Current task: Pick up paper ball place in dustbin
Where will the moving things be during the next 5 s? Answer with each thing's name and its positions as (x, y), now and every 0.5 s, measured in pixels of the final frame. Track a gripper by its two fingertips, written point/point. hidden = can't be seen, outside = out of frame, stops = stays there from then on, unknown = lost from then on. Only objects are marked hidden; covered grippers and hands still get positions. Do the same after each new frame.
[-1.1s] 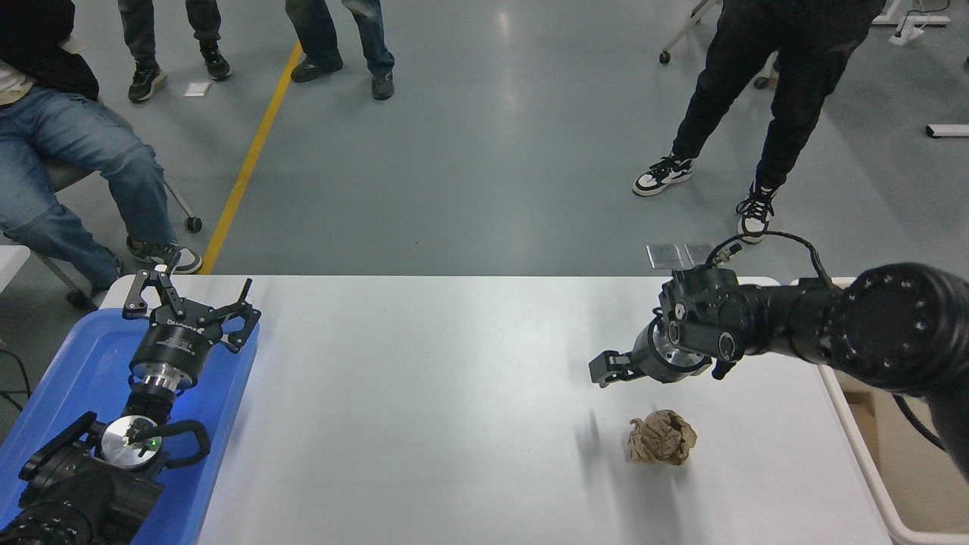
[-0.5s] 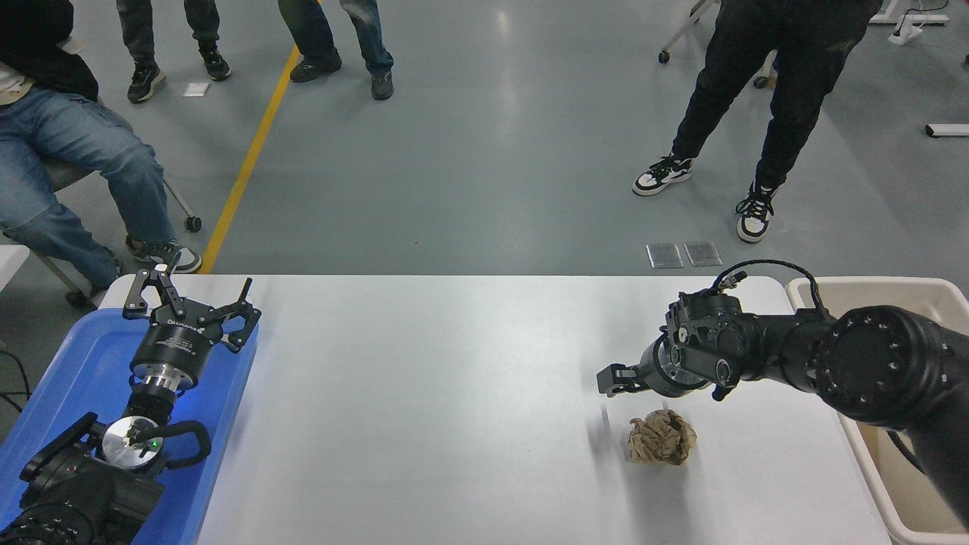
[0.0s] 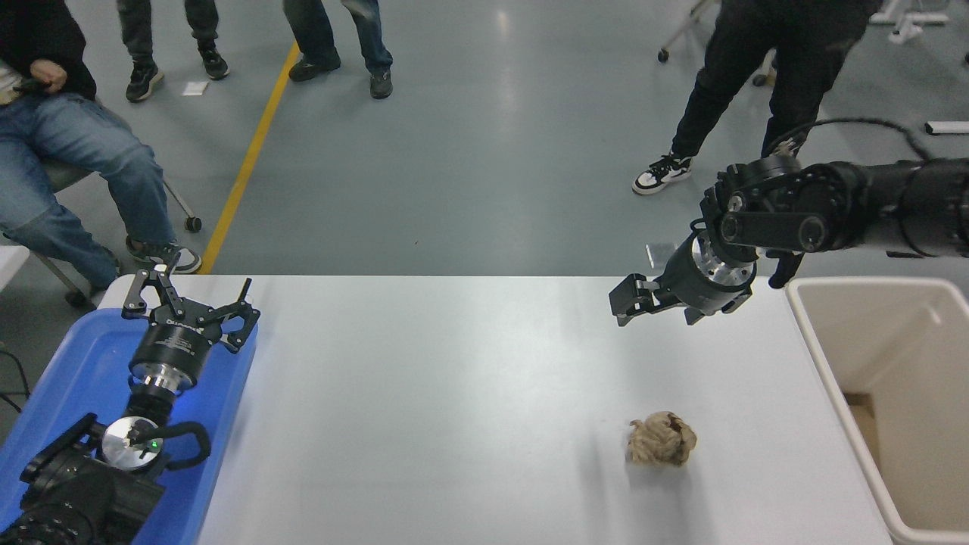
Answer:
crumpled brown paper ball: (662, 438) (662, 438) (662, 438) (662, 438) (662, 438) (661, 439) (658, 444) (691, 405) (786, 281) (877, 227) hidden
robot's right gripper: (625, 321)/(687, 320) (685, 288)/(767, 287) (686, 278)/(778, 272) (693, 344)/(771, 335) (663, 414)/(724, 403) (644, 430)/(698, 422) (665, 438)/(665, 438) (695, 396)/(695, 396) (795, 259)/(795, 259) (909, 205)/(909, 205) outside

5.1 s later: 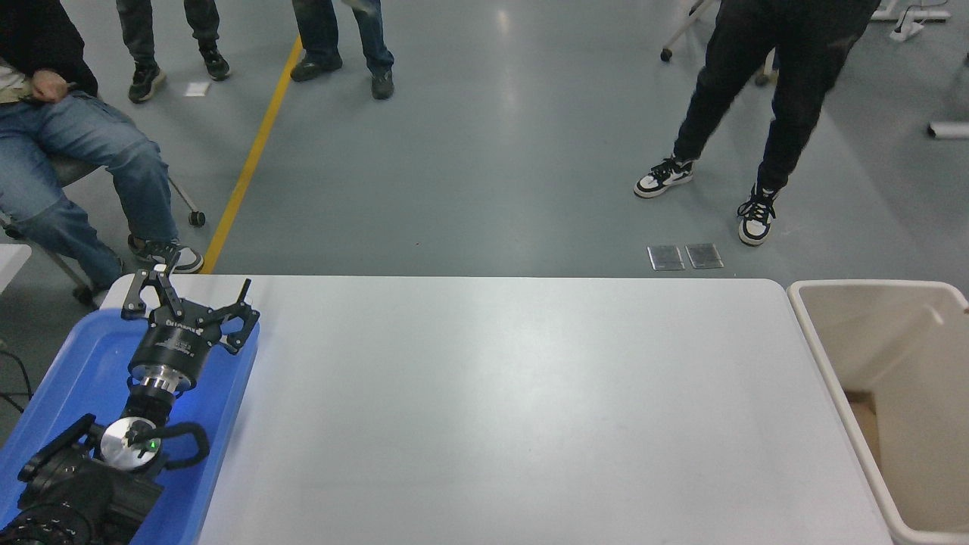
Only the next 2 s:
crumpled brown paper ball: hidden (933, 371) (905, 409) hidden hidden
robot's right gripper: outside (946, 385)/(946, 385) (890, 392)/(961, 418) (895, 326)/outside (762, 331)/(840, 333)

